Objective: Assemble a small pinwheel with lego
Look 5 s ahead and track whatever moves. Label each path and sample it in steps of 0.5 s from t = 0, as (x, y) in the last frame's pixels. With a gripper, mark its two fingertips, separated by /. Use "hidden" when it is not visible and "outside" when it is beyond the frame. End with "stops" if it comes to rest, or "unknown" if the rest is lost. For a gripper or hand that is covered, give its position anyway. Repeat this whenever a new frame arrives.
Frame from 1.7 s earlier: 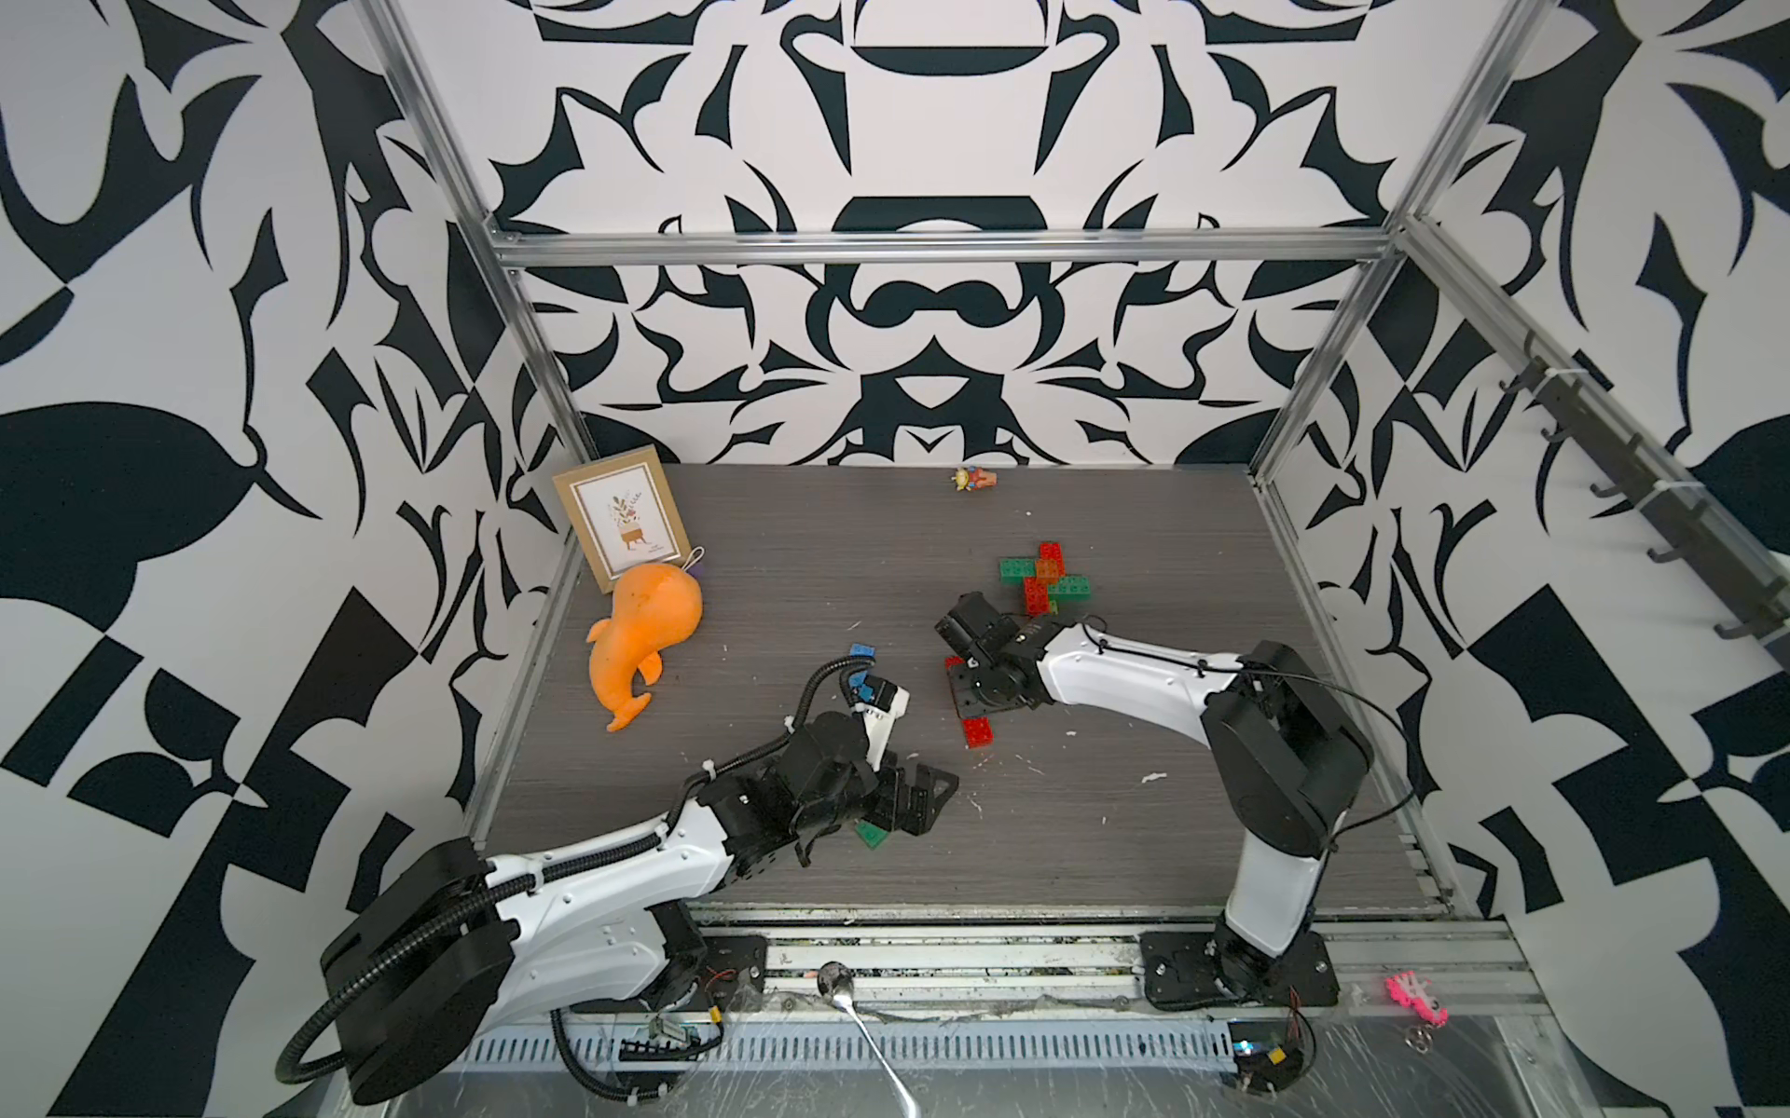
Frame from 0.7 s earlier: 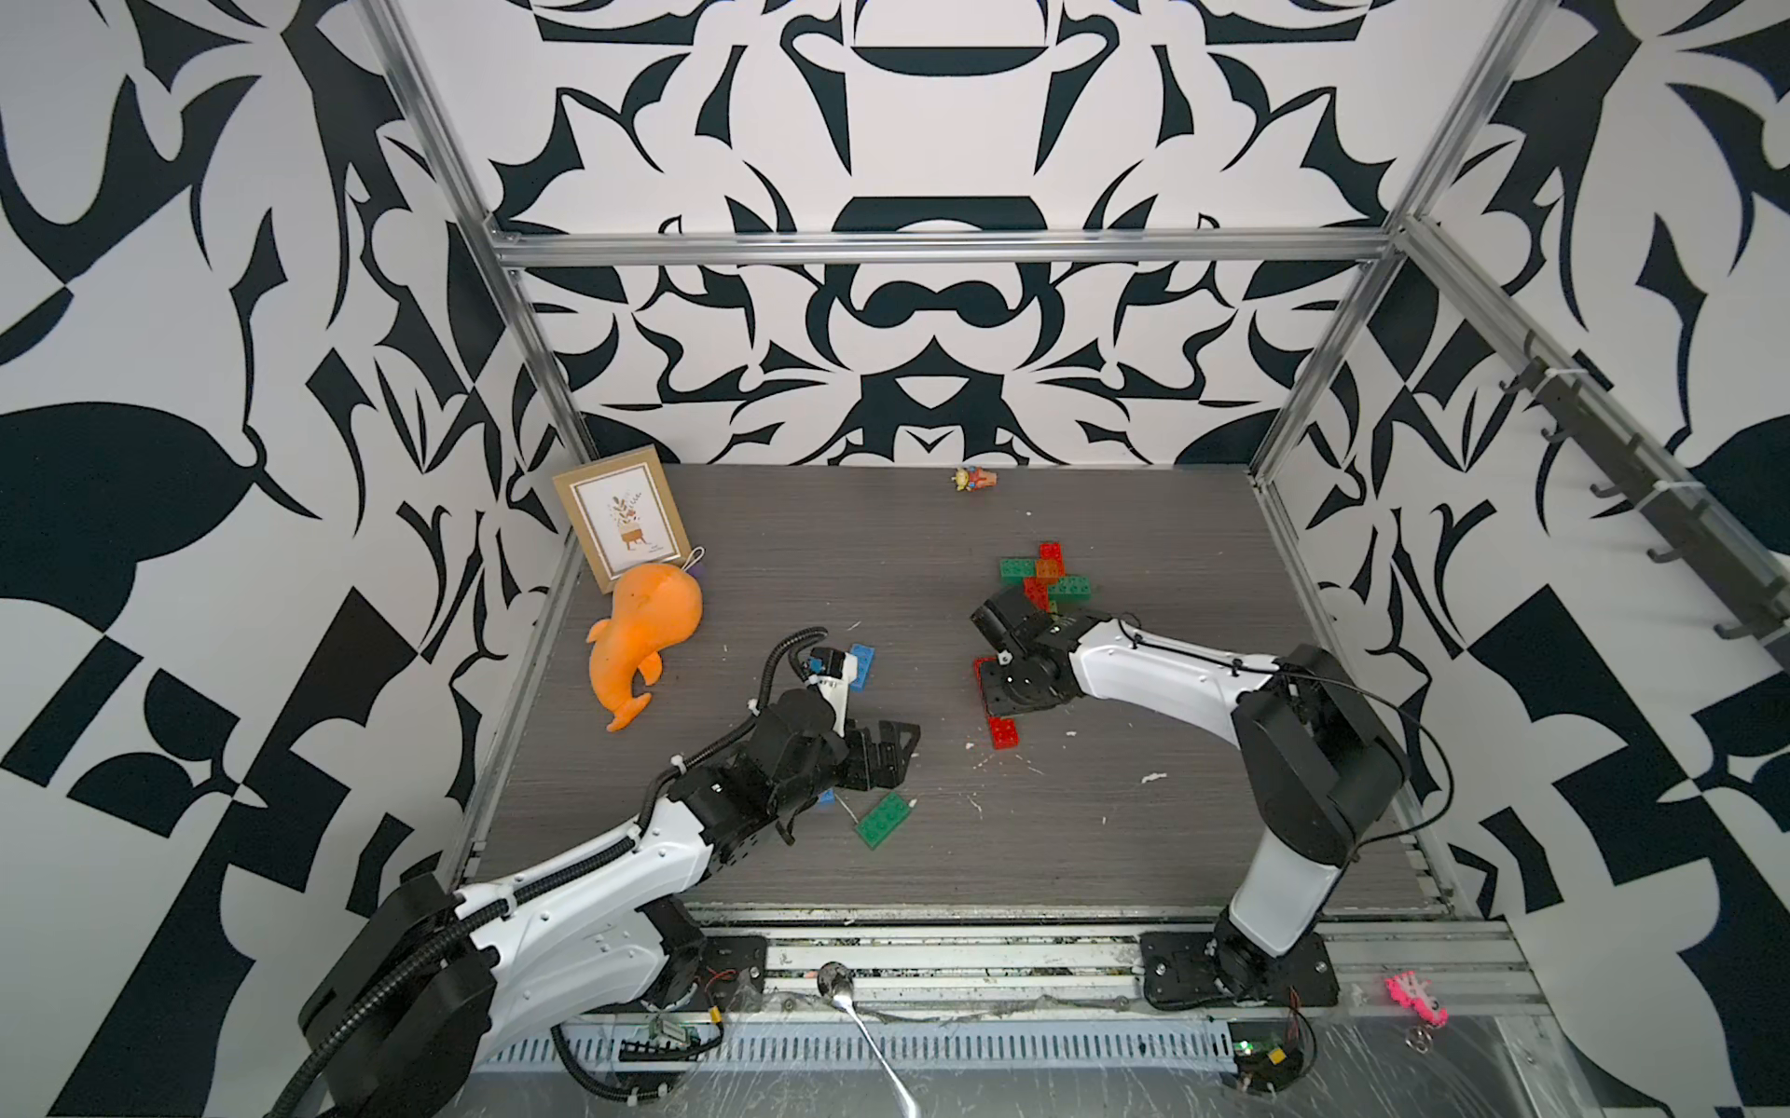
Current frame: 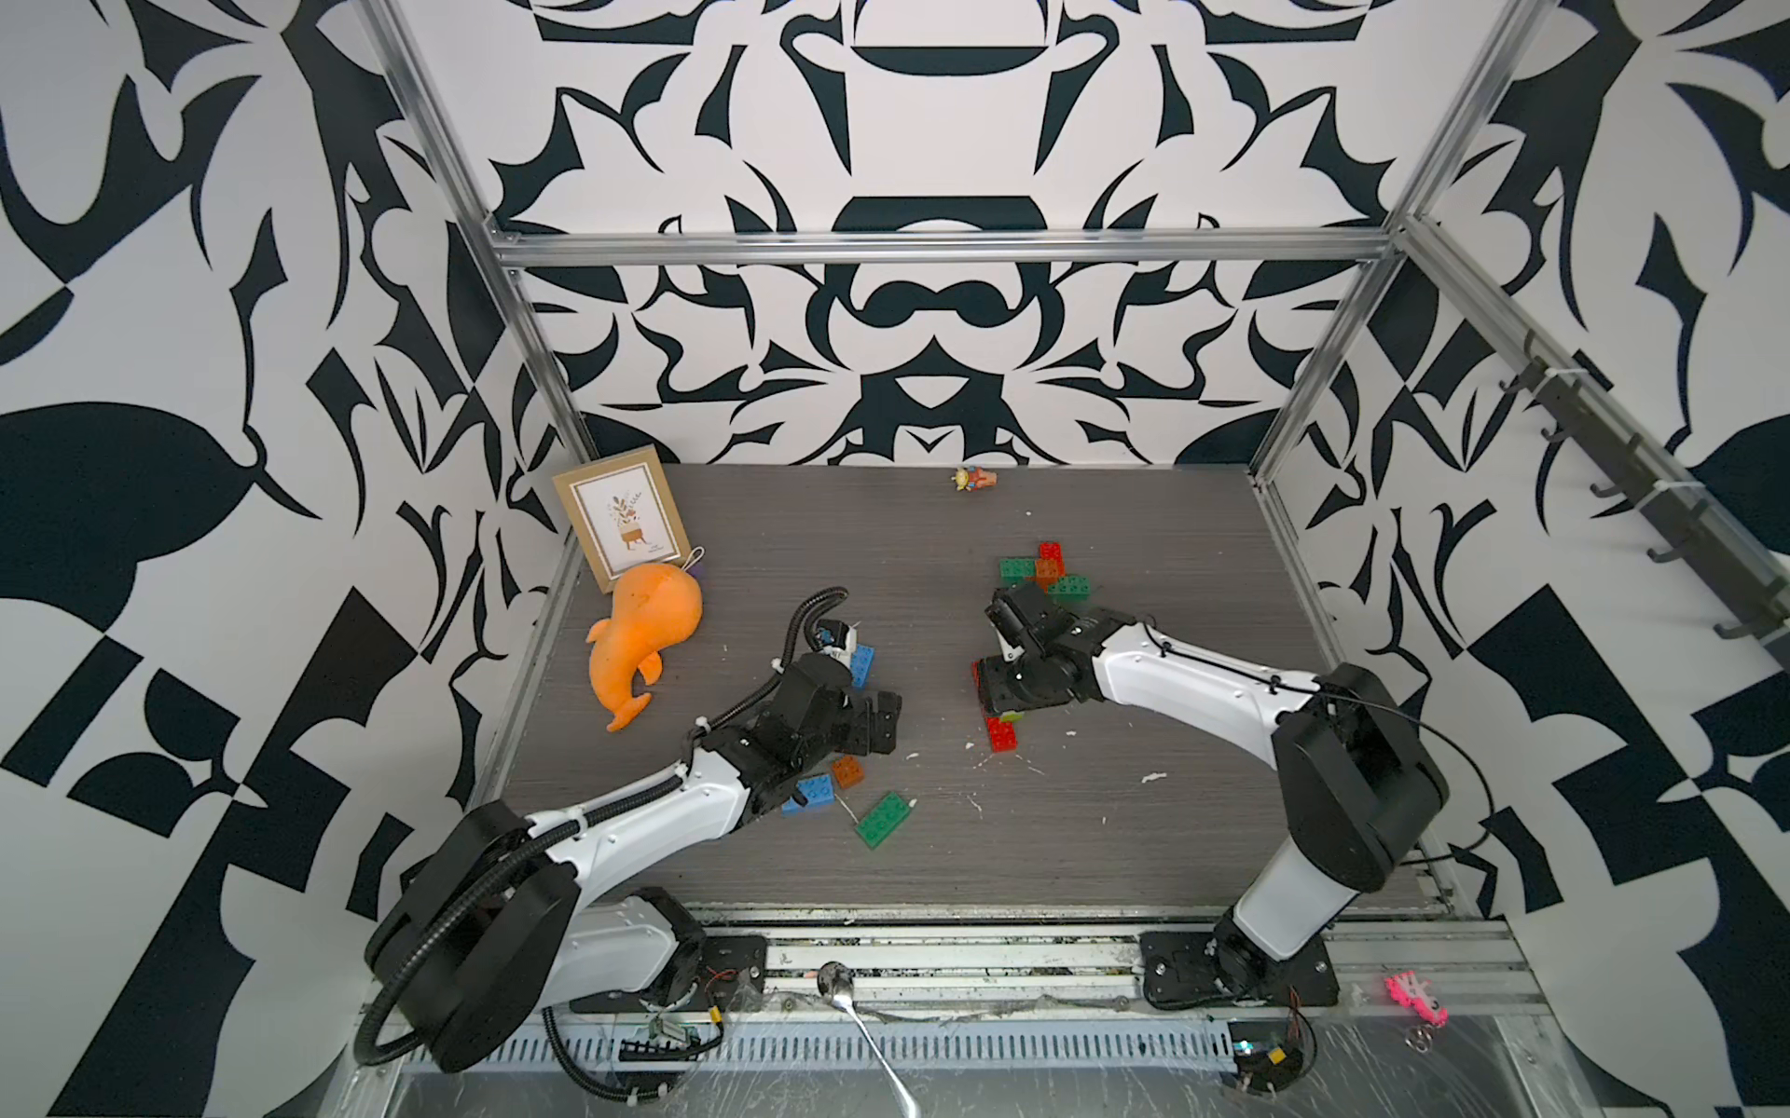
blue lego brick: (859, 668) (859, 668) (859, 668) (864, 668) (905, 596) (951, 501) (951, 503) hidden hidden hidden hidden
robot's left gripper: (831, 693)/(899, 701) (833, 692)/(881, 698) (843, 682)/(879, 687) (846, 687)/(876, 692) (859, 697)/(876, 700) (851, 693)/(881, 699) (853, 685)/(903, 697) (931, 554)/(991, 569) (931, 521)/(984, 528) (935, 498)/(986, 509) (939, 492)/(979, 509)
robot's right gripper: (980, 690)/(1020, 685) (998, 695)/(1052, 690) (1003, 704)/(1054, 699) (1002, 703)/(1052, 698) (1002, 698)/(1052, 698) (997, 690)/(1045, 691) (1002, 680)/(1050, 680) (1023, 678)/(1075, 676) stops

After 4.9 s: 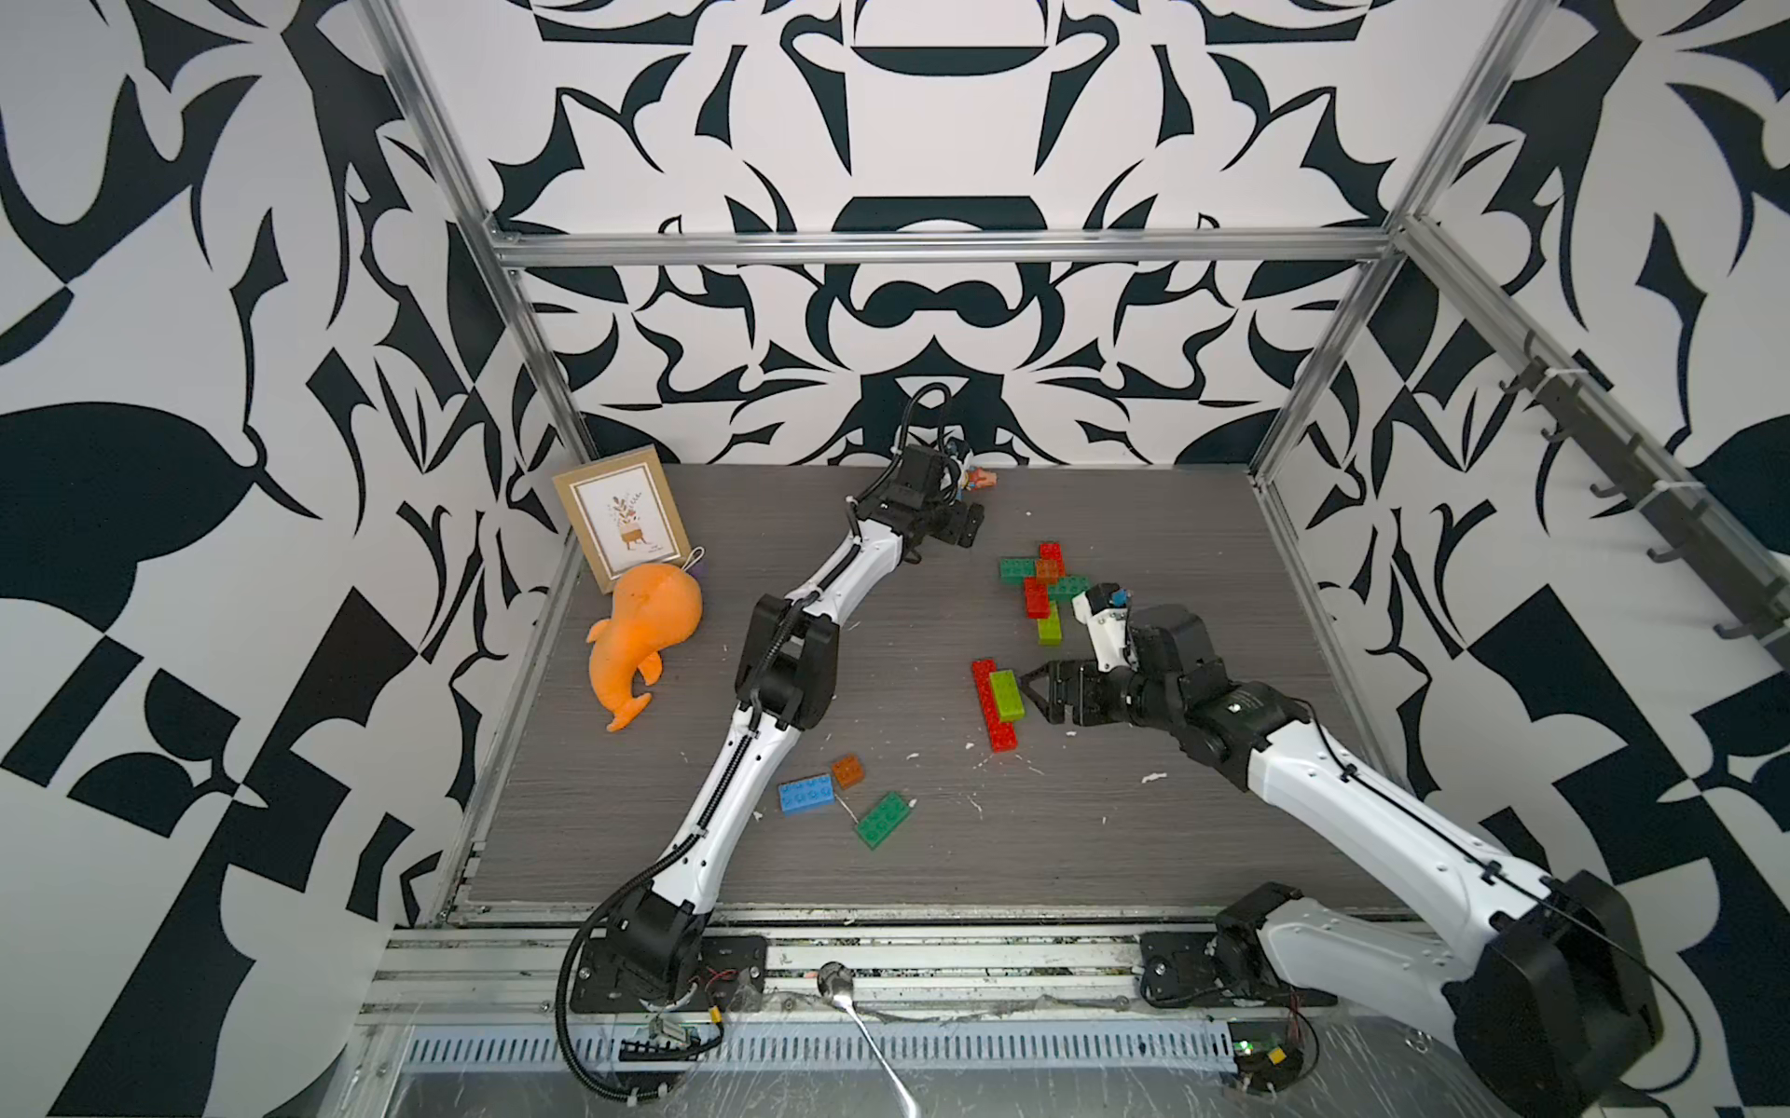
blue lego brick: hidden hidden hidden (951, 503) hidden (951, 503) (950, 504) (939, 525) (910, 591) (885, 652) (881, 660)
robot's left gripper: (937, 496)/(981, 514) (939, 489)/(973, 502) (928, 500)/(963, 512) (859, 488)/(897, 487) (862, 554)/(898, 553) (858, 585)/(894, 586) (860, 587)/(895, 589) (861, 594)/(894, 596) (845, 608)/(882, 606) (837, 653)/(885, 651) (849, 694)/(903, 705)
robot's right gripper: (1022, 680)/(1070, 676) (1024, 677)/(1072, 673) (1008, 637)/(1050, 639) (946, 523)/(967, 526) (943, 494)/(949, 495) (945, 488)/(958, 491) (950, 486)/(956, 487) (938, 505)/(942, 505) (924, 581)/(927, 582) (884, 630)/(896, 632) (971, 597)/(1011, 605)

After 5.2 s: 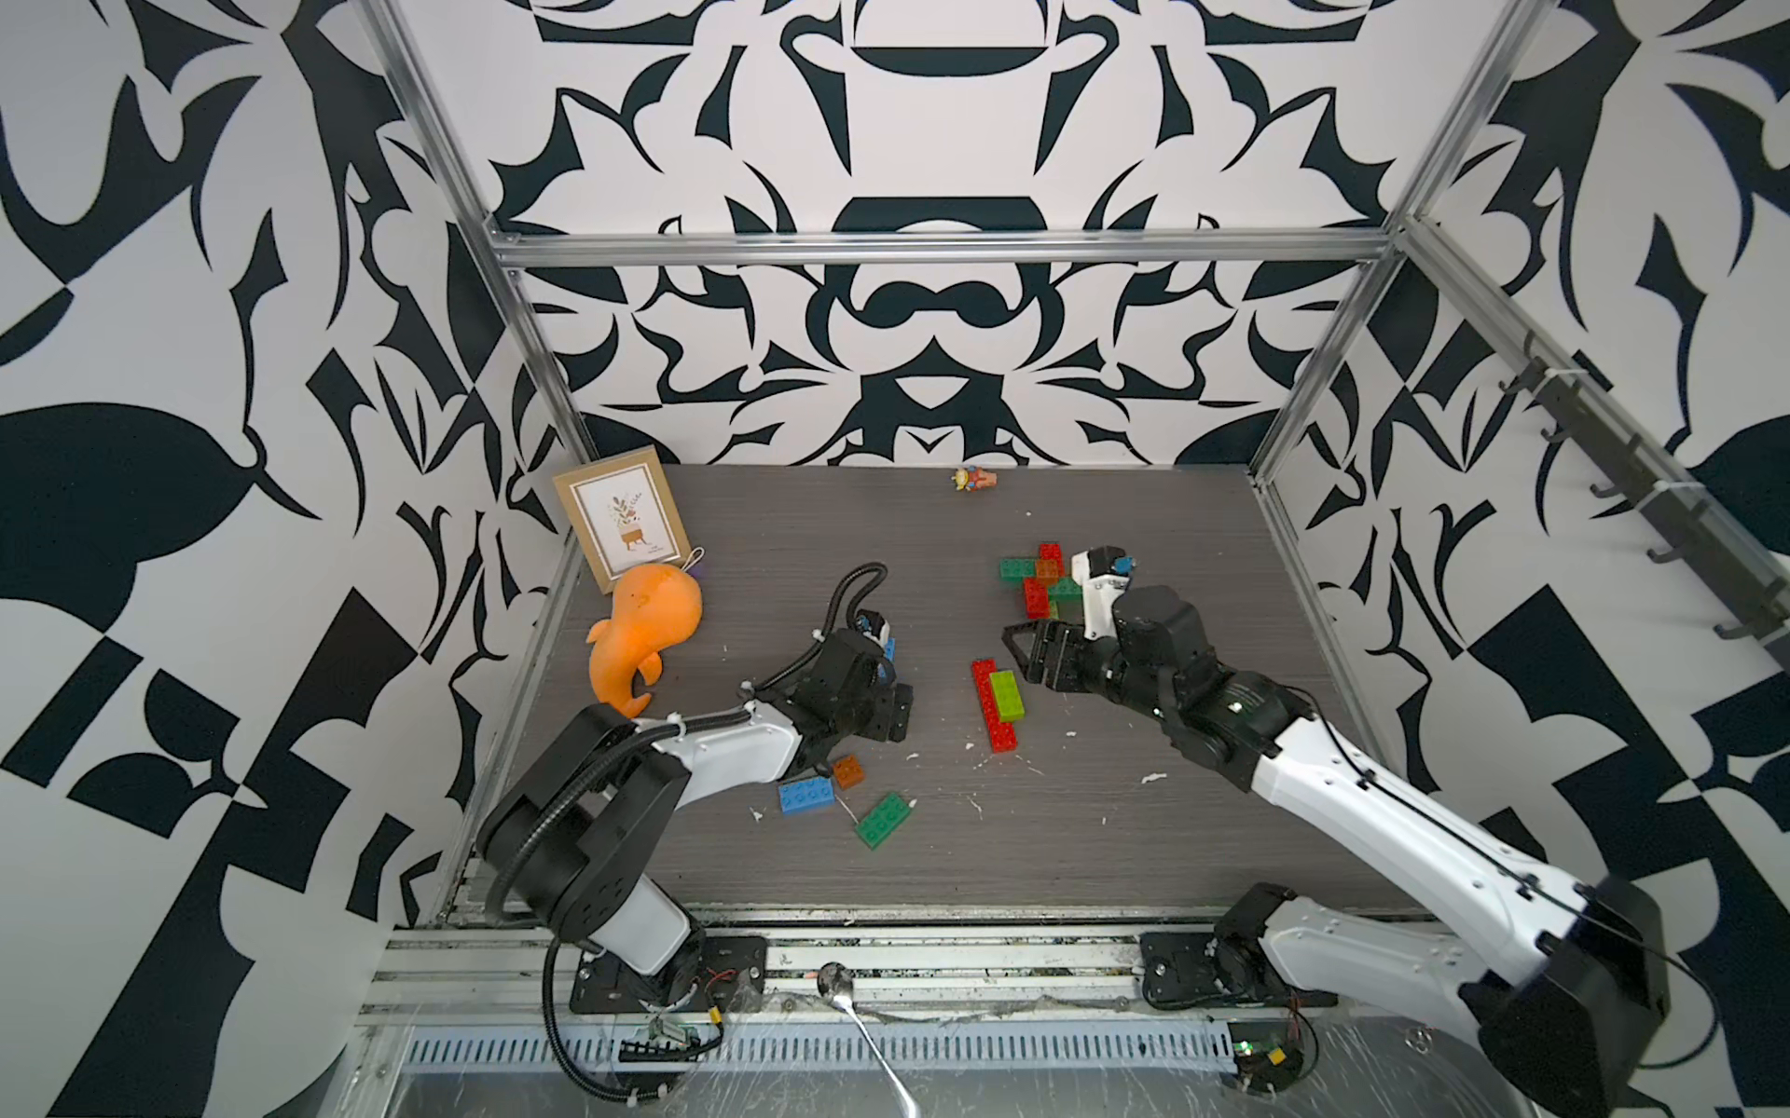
blue lego brick: (881, 660) hidden hidden (906, 665) (928, 717) (973, 749) (984, 741) (987, 707) stops
robot's left gripper: (856, 687)/(909, 699) (865, 674)/(910, 685) (868, 672)/(899, 679) (875, 675)/(897, 680) (907, 727)/(927, 740) (950, 762)/(967, 780) (960, 747)/(976, 766) (966, 712)/(982, 730) stops
robot's right gripper: (1005, 628)/(1048, 633) (1044, 681)/(1090, 680) (1044, 687)/(1090, 686) (1031, 699)/(1077, 697) (1030, 685)/(1072, 691) (1031, 676)/(1070, 683) (1034, 683)/(1072, 691) (1016, 691)/(1051, 696) (1008, 695)/(1043, 698) stops

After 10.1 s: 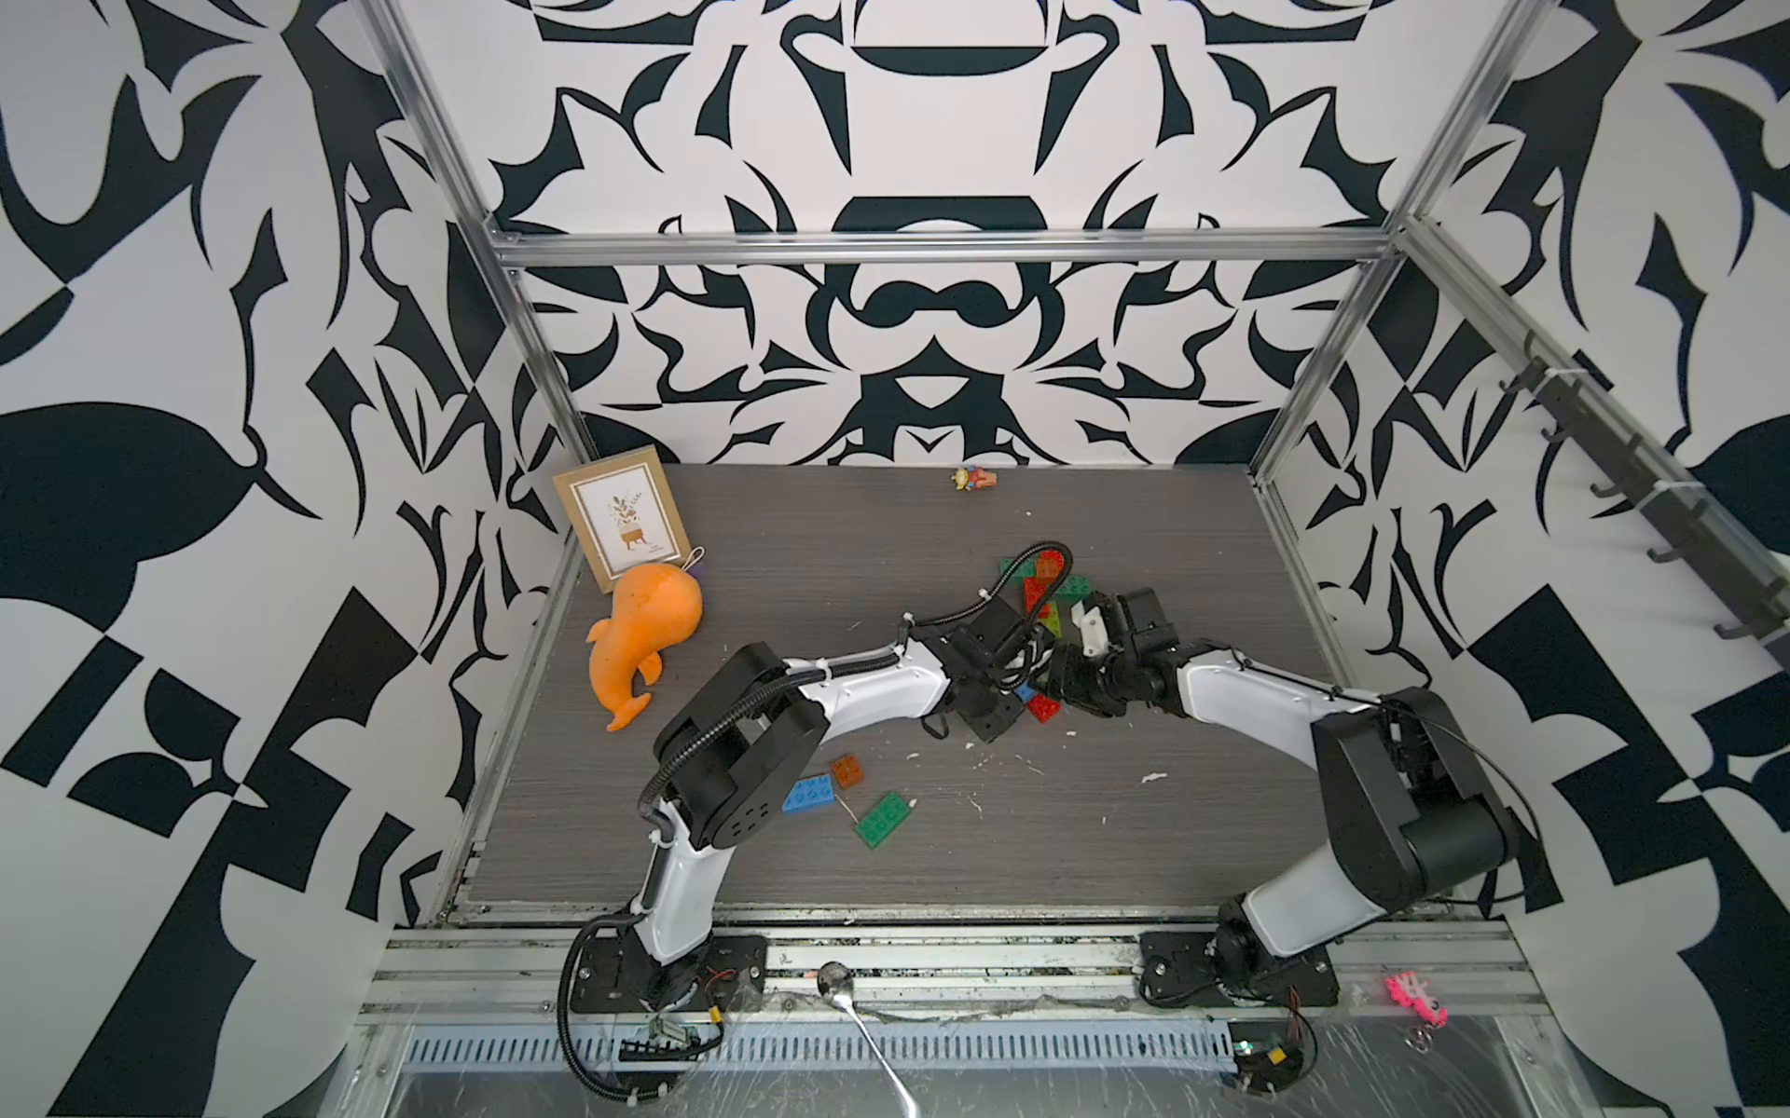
blue lego brick: (1021, 693) (1018, 685) (1014, 681) (1006, 690) (992, 684) stops
dark green lego brick: (884, 819) (884, 819) (884, 819) (884, 819) (884, 819) (884, 819) hidden hidden hidden hidden (987, 721)
robot's left gripper: (993, 701)/(1009, 719) (993, 690)/(1014, 713) (967, 666)/(1008, 699) (835, 699)/(907, 712) (783, 746)/(846, 729) (831, 818)/(891, 830) (860, 825)/(911, 844) (868, 836)/(907, 853) (872, 838)/(897, 848) (916, 817)/(938, 832) (957, 736)/(976, 752)
robot's right gripper: (1032, 679)/(1059, 690) (1031, 669)/(1054, 678) (1027, 675)/(1062, 688) (1006, 657)/(1054, 674) (981, 689)/(1026, 704) (991, 687)/(1038, 699) (994, 692)/(1039, 704) (997, 695)/(1043, 707) (1002, 692)/(1048, 705) stops

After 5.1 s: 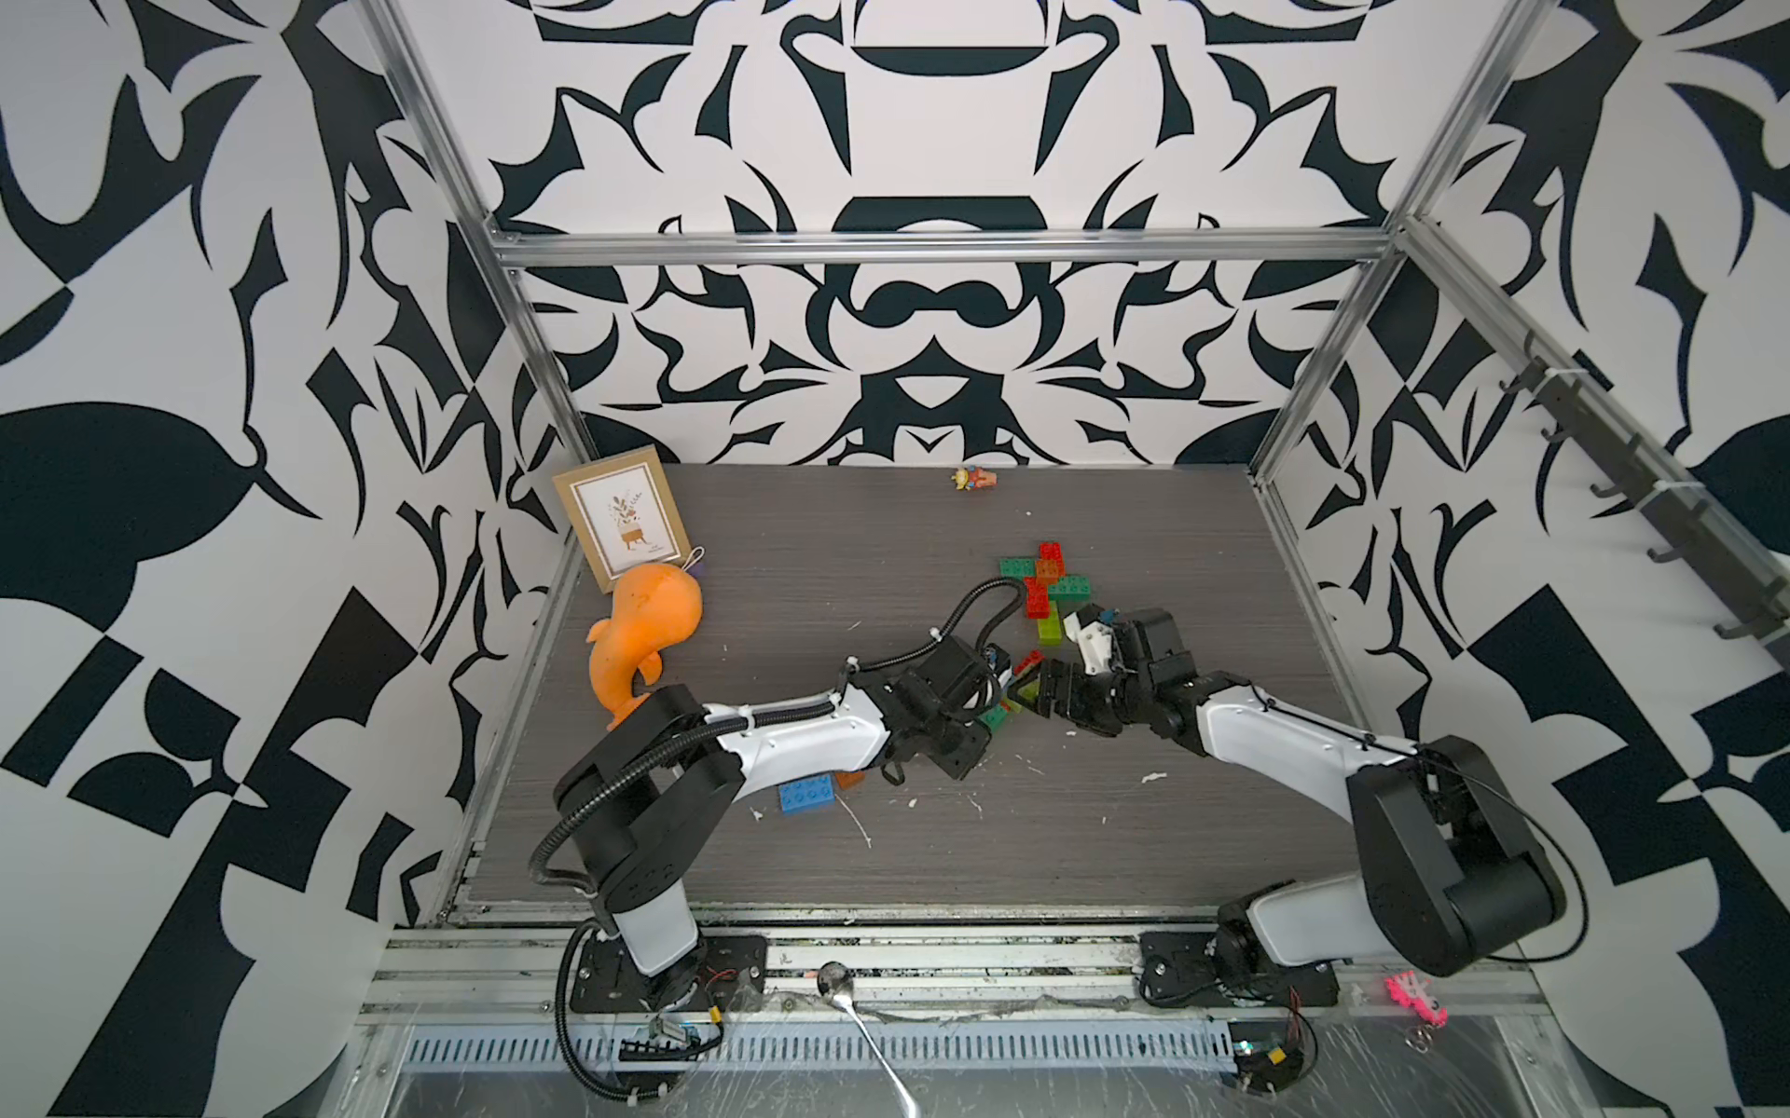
dark green lego brick: (987, 721) (988, 698) (990, 693) stops
robot's left gripper: (963, 729)/(982, 745) (961, 709)/(980, 724) (959, 708)/(977, 723) (958, 703)/(976, 720) (959, 702)/(977, 718) (963, 701)/(980, 717) (965, 700)/(982, 716) (966, 700)/(983, 716) (968, 698)/(985, 714) (969, 697)/(986, 713) (929, 688)/(979, 727)

